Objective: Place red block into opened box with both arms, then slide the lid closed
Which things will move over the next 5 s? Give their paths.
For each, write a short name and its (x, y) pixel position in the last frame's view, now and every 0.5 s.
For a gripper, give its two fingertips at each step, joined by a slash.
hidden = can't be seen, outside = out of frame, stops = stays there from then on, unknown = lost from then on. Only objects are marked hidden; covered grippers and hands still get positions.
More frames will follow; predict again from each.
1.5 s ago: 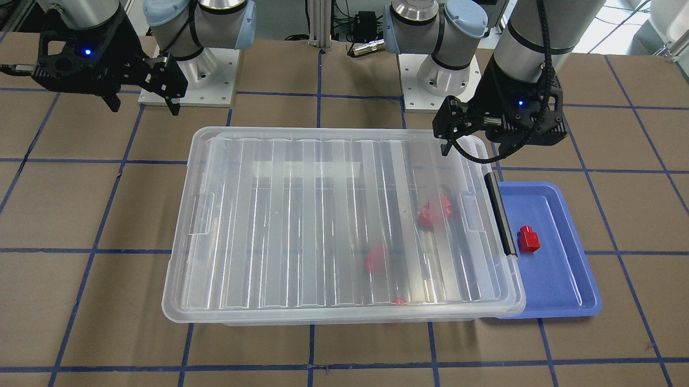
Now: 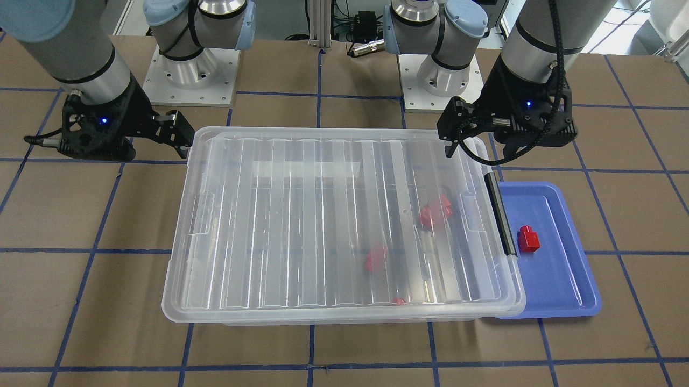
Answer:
clear plastic lid: (340, 220) (340, 220) (340, 220) (339, 220) (333, 221) (327, 221) (301, 221) (282, 221) (270, 221) (259, 221) (245, 220)
red block: (529, 239) (529, 239) (529, 239) (529, 239) (529, 239) (529, 239) (529, 239) (529, 239) (536, 239) (550, 239) (545, 235)
robot's left gripper: (501, 158)/(449, 155) (512, 153)/(461, 152) (564, 171)/(519, 172) (587, 202)/(548, 202) (585, 232)/(549, 231) (568, 239)/(534, 238) (555, 243)/(522, 240) (544, 241)/(517, 239) (537, 244)/(522, 243) (554, 243)/(540, 242) (569, 224)/(553, 223)
robot's right gripper: (184, 153)/(133, 150) (184, 195)/(134, 192) (190, 206)/(143, 203) (192, 206)/(146, 204) (190, 210)/(144, 208) (171, 214)/(123, 210) (155, 215)/(106, 211) (132, 216)/(82, 212) (121, 216)/(71, 212) (104, 215)/(53, 212) (81, 211)/(29, 209)

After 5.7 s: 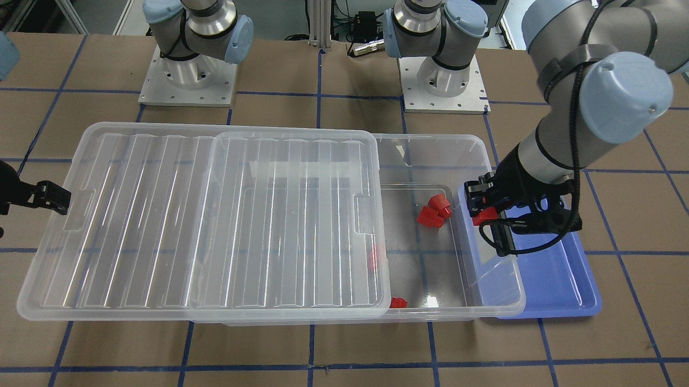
red block: (486, 214) (455, 224) (441, 229) (429, 233) (425, 242) (420, 249) stops
robot's left gripper: (491, 211)/(474, 212) (460, 221)/(443, 222) (439, 229)/(424, 230) (430, 235)/(415, 236) (427, 246)/(413, 246) (435, 248)/(413, 249) (454, 236)/(413, 237) (480, 191)/(431, 192) (497, 152)/(443, 151) (501, 144)/(446, 143) (500, 144)/(446, 142)
robot's right gripper: (63, 209)/(8, 209) (62, 209)/(7, 209) (49, 197)/outside (37, 175)/outside (39, 177)/outside (43, 180)/outside (44, 184)/outside (42, 190)/outside (37, 213)/outside (45, 214)/outside (53, 211)/(3, 204)

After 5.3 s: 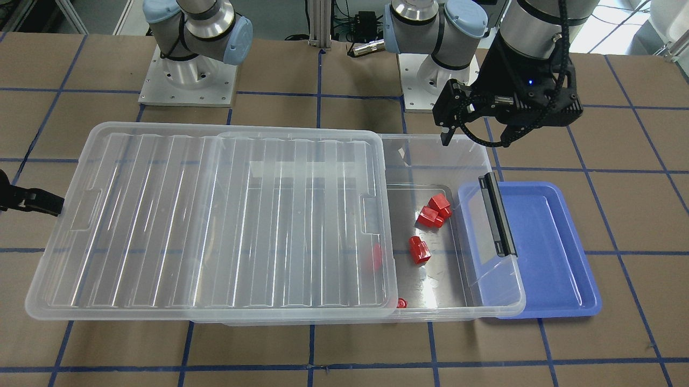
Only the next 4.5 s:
clear plastic lid: (226, 219) (255, 220) (284, 220) (309, 220) (323, 220) (330, 220) (337, 220) stops
robot's right gripper: (59, 211)/(8, 205) (77, 214)/(27, 209) (114, 220)/(66, 212) (147, 222)/(100, 212) (162, 222)/(115, 212) (169, 222)/(123, 212) (171, 221)/(125, 212) (169, 221)/(121, 213) (158, 191)/(105, 182) (180, 158)/(125, 151)

